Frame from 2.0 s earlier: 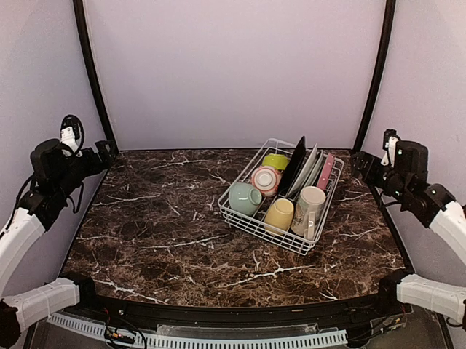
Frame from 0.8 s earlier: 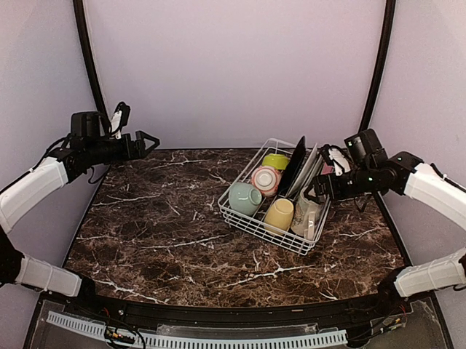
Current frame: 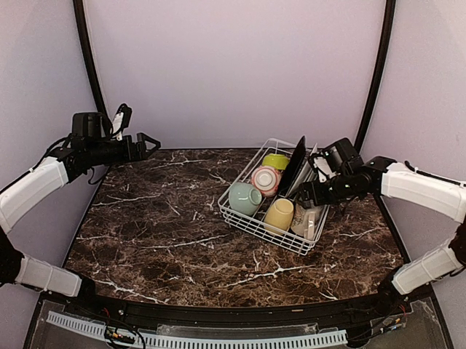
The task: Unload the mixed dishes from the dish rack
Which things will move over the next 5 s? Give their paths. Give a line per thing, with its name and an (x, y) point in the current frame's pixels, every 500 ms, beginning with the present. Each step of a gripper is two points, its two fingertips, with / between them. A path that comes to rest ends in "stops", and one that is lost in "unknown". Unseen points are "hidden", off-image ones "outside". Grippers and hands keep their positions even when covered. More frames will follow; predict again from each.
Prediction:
cream patterned mug: (308, 212) (307, 213) (309, 211) (307, 196) (285, 173) (241, 159) (220, 163) (211, 164) (198, 156) (157, 152) (116, 178)
robot's left gripper: (141, 149)/(160, 145) (141, 149)/(160, 145) (141, 149)/(160, 145) (141, 149)/(160, 145) (148, 149)/(165, 144) (194, 166)/(192, 151) (204, 168)/(196, 151) (204, 165)/(201, 159) (188, 153)/(187, 151) (151, 138)/(153, 137) (128, 180)/(130, 181)
robot's right gripper: (297, 200)/(322, 196) (297, 202)/(319, 198) (304, 196)/(326, 193) (309, 175)/(331, 173) (289, 149)/(308, 155) (249, 138)/(262, 149) (229, 142)/(240, 153) (220, 142)/(230, 154) (232, 135)/(243, 148) (245, 149)/(265, 150) (266, 158)/(292, 151)

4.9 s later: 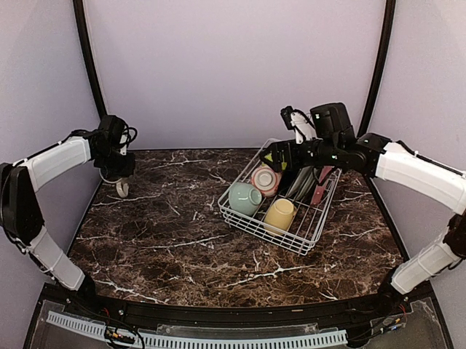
cream patterned mug: (117, 176) (113, 183) stops
robot's left gripper: (128, 172)/(131, 172) (123, 187)/(126, 187) (114, 183)/(128, 184) (107, 171)/(131, 171) (118, 154)/(140, 150) (156, 148)/(172, 149) (161, 148)/(175, 149) stops
robot's right gripper: (260, 157)/(286, 152) (270, 163)/(295, 153) (264, 179)/(289, 167) (263, 189)/(287, 178) (269, 201)/(297, 197) (271, 214)/(298, 212) (272, 213)/(301, 217) (270, 208)/(299, 215) (269, 201)/(297, 211) (273, 203)/(295, 211) (282, 204)/(304, 211)

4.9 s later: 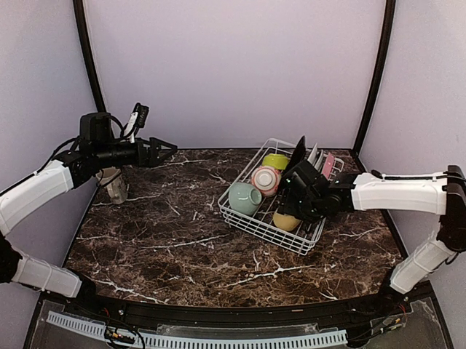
yellow mug: (288, 215) (280, 197) (269, 178) (225, 153) (209, 160) (207, 163) (184, 155) (145, 166) (137, 186) (139, 190) (141, 191)
robot's left gripper: (161, 148)/(177, 150) (161, 157)/(179, 158) (177, 161)/(187, 158) (198, 159)/(191, 151) (205, 165)/(200, 157) (203, 158)/(202, 157) (178, 148)/(177, 147) (150, 160)/(152, 160) (147, 192)/(149, 193) (143, 193)/(150, 195) (137, 183)/(153, 188)
robot's right gripper: (281, 205)/(303, 212) (280, 196)/(301, 201) (264, 173)/(281, 173) (220, 149)/(234, 149) (207, 156)/(218, 157) (210, 156)/(217, 161) (222, 147)/(234, 150) (225, 163)/(242, 163) (227, 170)/(246, 168) (230, 186)/(256, 181) (230, 194)/(258, 187)

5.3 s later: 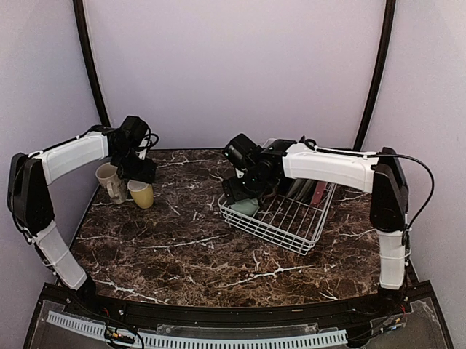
mint green bowl: (245, 199) (245, 199) (245, 199) (245, 199) (245, 197) (242, 193) (241, 191) (245, 190) (248, 184) (244, 178) (233, 168)
pink and white bowl: (266, 181) (266, 181) (266, 181) hidden hidden hidden (269, 172) (269, 172) hidden hidden (269, 172)
robot's left gripper: (135, 177)/(154, 181) (139, 176)/(158, 179) (141, 175)/(160, 178) (143, 175)/(161, 178) (144, 175)/(162, 178) (145, 175)/(163, 178) (145, 175)/(163, 178) (145, 176)/(164, 179) (149, 177)/(167, 179) (172, 162)/(184, 161) (199, 171)/(203, 166)
robot's right gripper: (228, 198)/(254, 191) (230, 198)/(255, 193) (230, 200)/(259, 195) (236, 203)/(264, 197) (235, 197)/(263, 192) (237, 196)/(263, 188) (238, 195)/(260, 188) (237, 195)/(259, 189) (238, 189)/(261, 184) (245, 189)/(266, 187) (234, 173)/(251, 173)

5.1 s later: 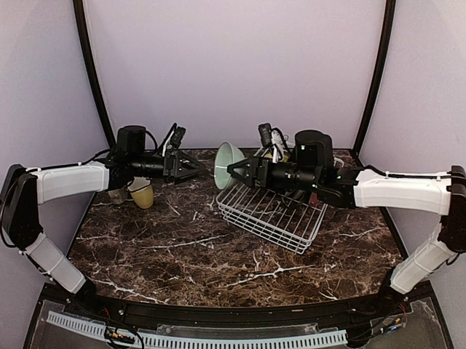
mint green bowl: (229, 166) (213, 171) (206, 172) (193, 180) (178, 194) stops
robot's left gripper: (201, 174)/(204, 168) (206, 177)/(207, 173) (206, 180)/(206, 179) (179, 182)/(180, 181) (165, 197)/(167, 197) (168, 201)/(170, 201) (169, 197)/(173, 197) (163, 191)/(172, 192) (153, 173)/(169, 174) (156, 117)/(174, 113) (159, 134)/(177, 131)
robot's right gripper: (229, 169)/(243, 170) (215, 175)/(225, 177) (214, 174)/(225, 177) (229, 165)/(249, 170) (233, 164)/(254, 168) (235, 163)/(255, 167) (234, 163)/(255, 167) (237, 170)/(259, 171) (260, 172)/(287, 168) (288, 164)/(319, 159) (319, 164)/(345, 172)

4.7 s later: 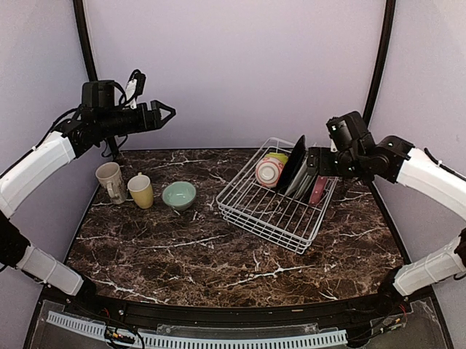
pink dotted plate: (320, 180) (320, 180) (320, 180) (320, 180) (320, 180) (320, 180) (320, 179) (322, 177) (327, 171) (330, 172) (332, 178)
robot's left gripper: (158, 117)/(175, 113) (159, 134)/(177, 131) (160, 134)/(178, 132) (161, 134)/(178, 132) (163, 137)/(180, 135) (163, 138)/(181, 136) (164, 139)/(181, 136) stops
robot's right gripper: (308, 161)/(339, 163) (320, 165)/(341, 173) (321, 168)/(337, 174) (319, 167)/(333, 173) (321, 170)/(332, 175) (324, 171)/(330, 173) (321, 169)/(328, 171) (324, 166)/(330, 168) (329, 161)/(336, 163) (337, 158)/(344, 161) (342, 169)/(349, 172)

